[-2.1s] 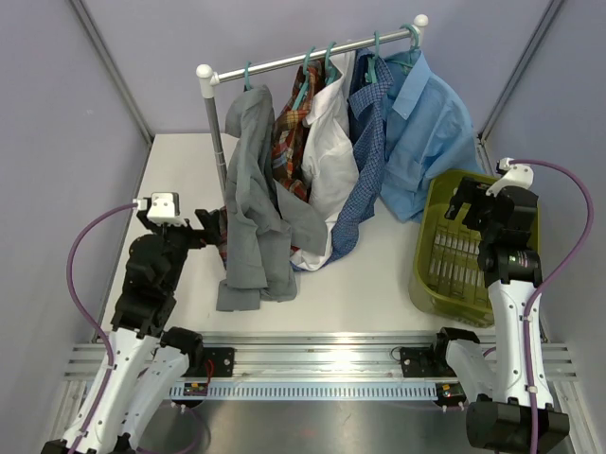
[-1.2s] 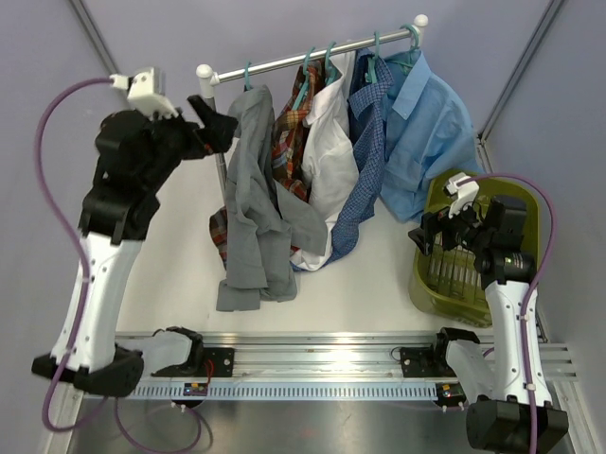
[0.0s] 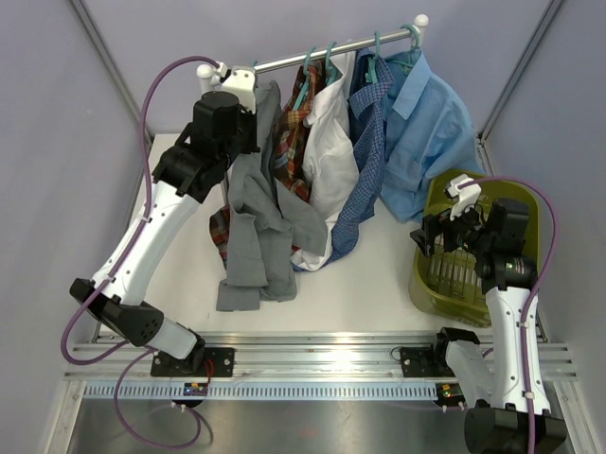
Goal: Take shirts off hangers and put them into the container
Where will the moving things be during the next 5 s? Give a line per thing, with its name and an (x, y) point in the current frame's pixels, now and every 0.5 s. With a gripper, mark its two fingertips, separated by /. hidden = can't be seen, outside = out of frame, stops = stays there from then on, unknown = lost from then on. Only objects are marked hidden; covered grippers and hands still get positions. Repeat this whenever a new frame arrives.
gray shirt: (265, 205) (263, 201) (258, 201) (250, 226) (268, 247) (286, 267) (301, 285) (302, 286) (304, 285) (307, 283) (310, 279)
teal plastic hanger: (258, 124) (253, 116) (243, 126) (232, 185) (269, 213) (307, 241) (339, 265) (338, 270) (340, 272) (343, 266) (346, 256)
robot's left gripper: (251, 127)/(254, 128) (246, 122)/(249, 123) (237, 136)/(241, 137) (213, 205)/(216, 206) (209, 252)/(211, 255) (280, 245)/(281, 248) (304, 262)/(305, 266) (299, 261)/(299, 264) (302, 264)/(302, 268) (301, 267)/(301, 270) (308, 266)/(309, 269)
robot's right gripper: (412, 233)/(441, 217) (414, 232)/(443, 217) (413, 235)/(441, 219) (406, 248)/(428, 227) (407, 251)/(421, 218) (406, 239)/(416, 195) (382, 261)/(378, 221) (367, 271)/(357, 234) (360, 272)/(350, 245) (356, 261)/(356, 260) (363, 247)/(362, 246)

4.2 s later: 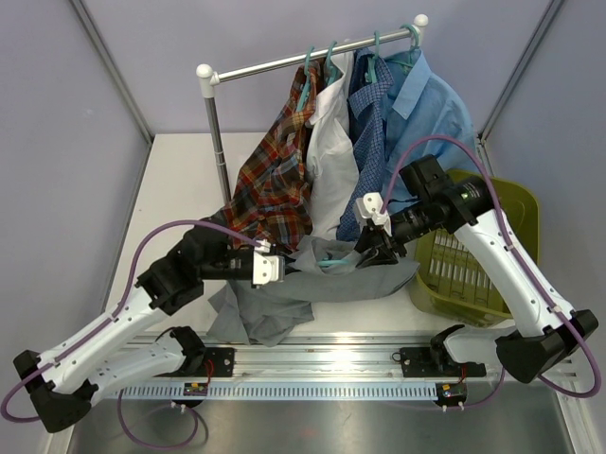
gray shirt: (305, 285) (309, 281) (312, 277) (316, 273) (317, 273) (319, 274) (324, 273) stops
teal plastic hanger: (341, 271) (344, 261) (348, 251) (353, 239) (353, 240) (350, 242) (356, 243) (357, 248) (356, 249) (353, 249) (351, 250)
robot's left gripper: (302, 265)/(302, 269) (303, 265)/(303, 268) (311, 263)/(312, 265) (327, 248)/(328, 250) (334, 229)/(335, 231) (324, 239)/(325, 241) (328, 245)/(328, 248) (323, 249)/(323, 251) (321, 248)/(321, 251) (317, 245)/(318, 248) (316, 244)/(317, 247)
robot's right gripper: (357, 266)/(353, 254) (358, 255)/(358, 254) (365, 236)/(365, 235) (349, 216)/(349, 215) (332, 244)/(332, 243) (353, 256)/(351, 228) (382, 229)/(385, 193) (378, 213)/(375, 183) (370, 220)/(370, 188) (365, 239)/(360, 208) (357, 251)/(352, 228)

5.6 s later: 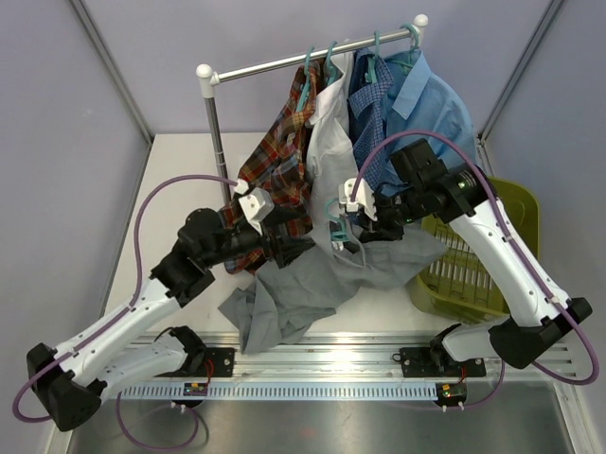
teal plastic hanger: (350, 250) (356, 243) (356, 243) (356, 243) (356, 244) (354, 235) (358, 228) (359, 231) (353, 247) (345, 250) (339, 246)
robot's left gripper: (300, 215)/(315, 241) (279, 200)/(307, 212) (304, 215)/(335, 226) (312, 216)/(338, 225) (313, 221)/(314, 222) (272, 235)/(273, 234) (248, 251)/(259, 243) (237, 244)/(266, 246) (278, 231)/(296, 267) (298, 249)/(303, 262) (300, 256)/(301, 257)
robot's right gripper: (361, 239)/(361, 236) (372, 230)/(372, 228) (371, 231)/(371, 229) (371, 232)/(371, 229) (372, 232)/(373, 230) (364, 223)/(365, 220) (376, 210)/(377, 207) (376, 210)/(377, 207) (358, 232)/(357, 229) (351, 230)/(350, 227) (347, 229)/(346, 225)

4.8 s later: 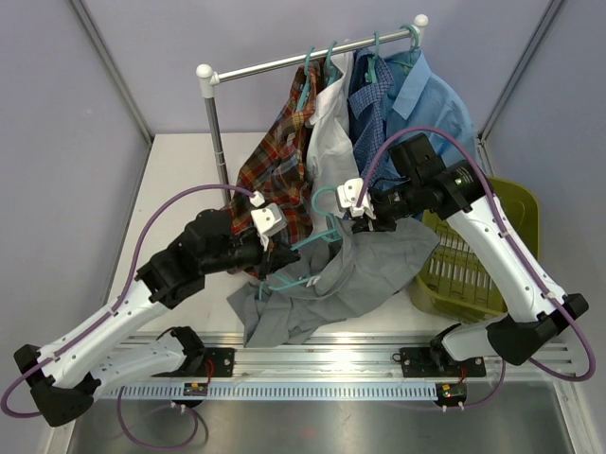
gray shirt: (338, 279) (332, 272) (330, 271) (329, 269) (331, 261) (333, 259) (330, 269) stops
teal plastic hanger: (343, 249) (333, 241) (329, 233) (328, 227) (311, 225) (288, 220) (263, 207) (270, 224) (279, 245) (253, 203) (225, 158)
robot's left gripper: (300, 254)/(301, 256) (294, 254)/(295, 255) (297, 245)/(298, 245) (300, 242)/(301, 242) (293, 245)/(295, 246) (244, 244)/(246, 245) (221, 236)/(223, 237) (223, 244)/(225, 246) (232, 256)/(233, 258) (159, 229)/(162, 230) (182, 193)/(185, 194)
robot's right gripper: (349, 230)/(348, 227) (340, 216)/(346, 187) (340, 226)/(352, 199) (331, 221)/(343, 201) (344, 187)/(344, 187) (381, 162)/(381, 162) (358, 216)/(358, 216) (366, 232)/(370, 205) (361, 238)/(357, 204) (375, 240)/(382, 210) (378, 245)/(388, 221)

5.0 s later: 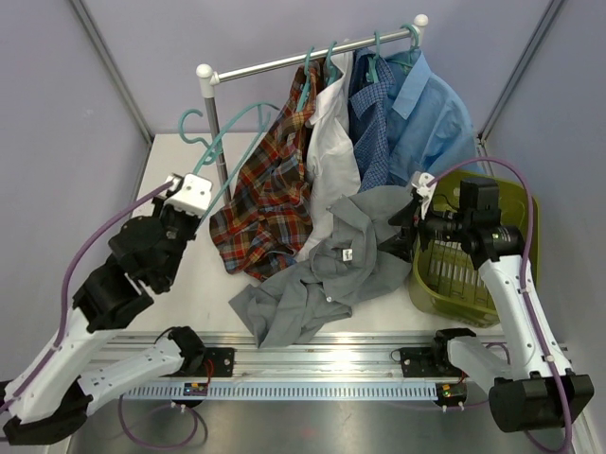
gray shirt: (330, 267) (330, 267) (330, 267) (330, 267) (330, 267) (330, 267) (330, 267) (330, 267) (330, 267) (328, 273) (322, 280)
teal plastic hanger: (223, 154) (231, 131) (237, 118) (237, 114) (229, 112) (233, 118) (234, 125) (234, 128) stops
robot's left gripper: (185, 190)/(188, 191) (213, 160)/(215, 161) (218, 145)/(220, 146) (221, 141)/(223, 142) (215, 139)/(217, 139) (218, 146)/(223, 147) (207, 139)/(250, 152) (190, 193)/(232, 211) (206, 229)/(241, 247) (208, 237)/(241, 253) (205, 241)/(238, 256)
robot's right gripper: (378, 246)/(388, 222) (380, 251)/(391, 226) (381, 250)/(391, 226) (384, 248)/(395, 225) (386, 247)/(398, 224) (387, 246)/(399, 223) (389, 248)/(400, 225) (397, 242)/(404, 208) (357, 262)/(355, 227) (360, 253)/(366, 220) (339, 272)/(348, 242)

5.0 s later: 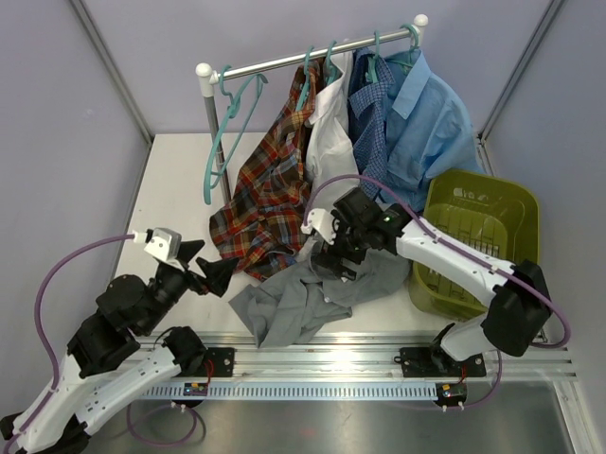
gray shirt: (321, 281) (320, 283) (318, 286) (329, 257) (414, 144) (485, 101) (510, 139) (518, 173) (528, 191) (518, 204) (482, 220)
robot's left gripper: (205, 241)/(238, 256) (201, 244)/(234, 258) (199, 247)/(231, 260) (201, 247)/(233, 260) (207, 244)/(239, 257) (209, 241)/(242, 255) (216, 240)/(249, 253) (217, 240)/(249, 254) (209, 242)/(242, 258) stops
robot's right gripper: (337, 274)/(346, 243) (317, 298)/(324, 270) (321, 292)/(321, 292) (344, 225)/(344, 225) (435, 114)/(435, 114) (543, 34)/(543, 34) outside (554, 88)/(554, 88) (585, 107)/(585, 107) outside (491, 158)/(491, 158)

